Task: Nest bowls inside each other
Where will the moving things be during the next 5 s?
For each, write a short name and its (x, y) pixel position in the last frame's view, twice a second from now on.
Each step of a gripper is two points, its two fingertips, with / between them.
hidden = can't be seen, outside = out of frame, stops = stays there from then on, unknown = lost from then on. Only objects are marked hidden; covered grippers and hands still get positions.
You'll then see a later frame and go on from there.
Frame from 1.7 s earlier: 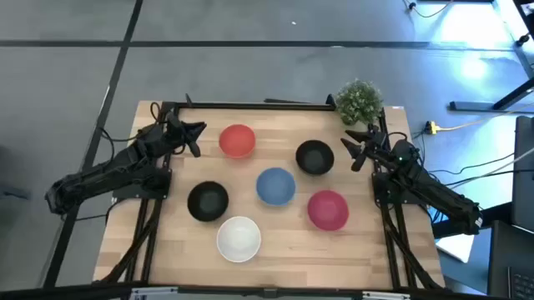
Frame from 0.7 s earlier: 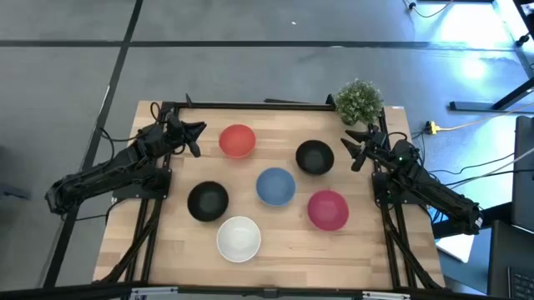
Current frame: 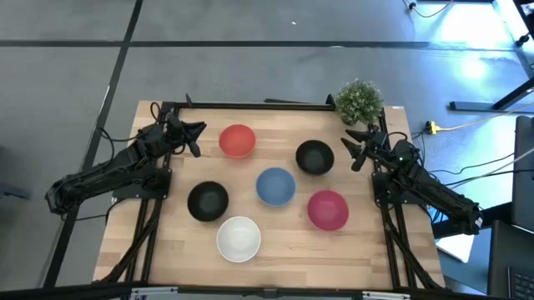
black bowl: (315, 157) (315, 157) (315, 157) (315, 157) (315, 157) (315, 157) (315, 158) (316, 160) (317, 161) (314, 165) (303, 172)
robot's right gripper: (342, 139)/(346, 131) (348, 132)/(352, 124) (348, 132)/(351, 125) (344, 138)/(346, 130) (341, 138)/(344, 130) (331, 145)/(334, 137) (326, 152)/(329, 145) (322, 151)/(325, 145) (323, 148)/(323, 148) (322, 148)/(322, 148) (312, 138)/(312, 138)

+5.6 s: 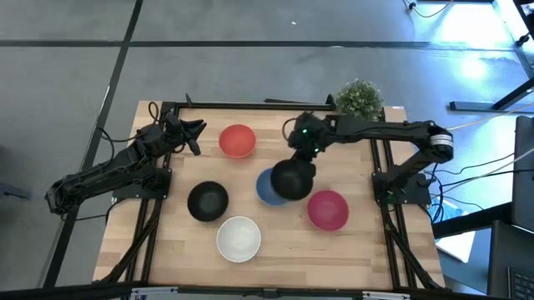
black bowl: (291, 179) (283, 185) (279, 185) stops
robot's right gripper: (291, 163)/(291, 163) (276, 168)/(276, 168) (275, 168)/(275, 168) (275, 168)/(275, 166) (267, 163)/(267, 162) (261, 138)/(261, 137) (281, 153)/(281, 152) (299, 166)/(299, 165) (318, 183)/(318, 182) (324, 190)/(324, 189) (328, 186)/(328, 184)

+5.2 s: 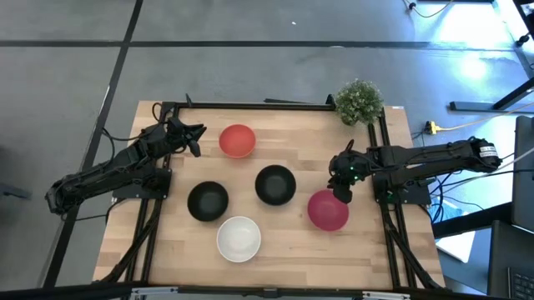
magenta bowl: (328, 210) (328, 210) (328, 210) (328, 210) (329, 209) (329, 208) (320, 198) (302, 189) (282, 184) (275, 183) (272, 186)
robot's right gripper: (328, 188)/(329, 184) (329, 196)/(330, 188) (332, 197)/(333, 189) (333, 195)/(334, 187) (330, 195)/(331, 190) (330, 193)/(330, 193) (322, 182)/(322, 182) (305, 167)/(305, 167) (282, 167)/(282, 167) (273, 165)/(273, 165) (270, 169)/(270, 169)

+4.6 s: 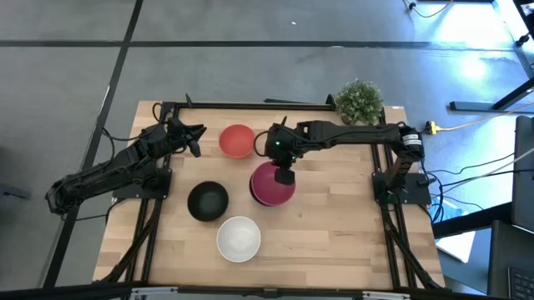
robot's left gripper: (204, 126)/(207, 128) (204, 126)/(206, 128) (204, 127)/(206, 129) (204, 127)/(206, 129) (204, 127)/(206, 130) (204, 127)/(206, 129) (209, 130)/(211, 132) (211, 128)/(212, 130) (210, 127)/(212, 130) (210, 126)/(212, 128) (215, 130)/(217, 133)
robot's right gripper: (273, 165)/(273, 165) (270, 170)/(270, 170) (268, 170)/(268, 170) (267, 170)/(267, 170) (267, 174)/(267, 169) (260, 170)/(260, 163) (260, 157)/(260, 149) (280, 140)/(281, 132) (305, 146)/(306, 138) (313, 155)/(315, 149) (324, 151)/(326, 145)

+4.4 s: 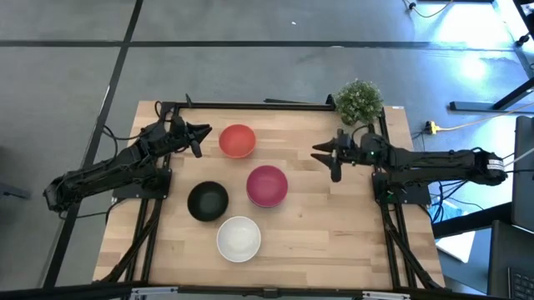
red bowl: (237, 141) (237, 141) (237, 141) (237, 141) (237, 141) (237, 141) (237, 141) (237, 141) (235, 144) (241, 151) (250, 160)
robot's left gripper: (210, 126)/(212, 128) (214, 130)/(216, 132) (219, 125)/(222, 129) (221, 123)/(225, 127) (224, 128)/(228, 131) (222, 127)/(226, 130) (224, 130)/(228, 134) (225, 131)/(227, 133) (225, 132)/(226, 132) (230, 127)/(230, 127) (242, 125)/(243, 125)
robot's right gripper: (311, 155)/(312, 148) (323, 152)/(324, 146) (326, 150)/(328, 144) (326, 150)/(328, 144) (326, 150)/(328, 144) (326, 150)/(328, 144) (328, 145)/(329, 139) stops

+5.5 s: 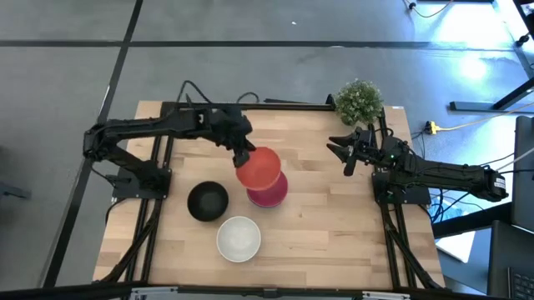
red bowl: (259, 168) (262, 174) (266, 180) (270, 186) stops
robot's left gripper: (255, 148)/(255, 148) (265, 165)/(265, 165) (265, 165)/(266, 167) (271, 161)/(273, 166) (262, 135)/(264, 141) (226, 129)/(230, 135) (208, 135)/(212, 141) (204, 149)/(207, 154) (205, 154)/(208, 159) (205, 157)/(208, 161) (203, 173)/(205, 178)

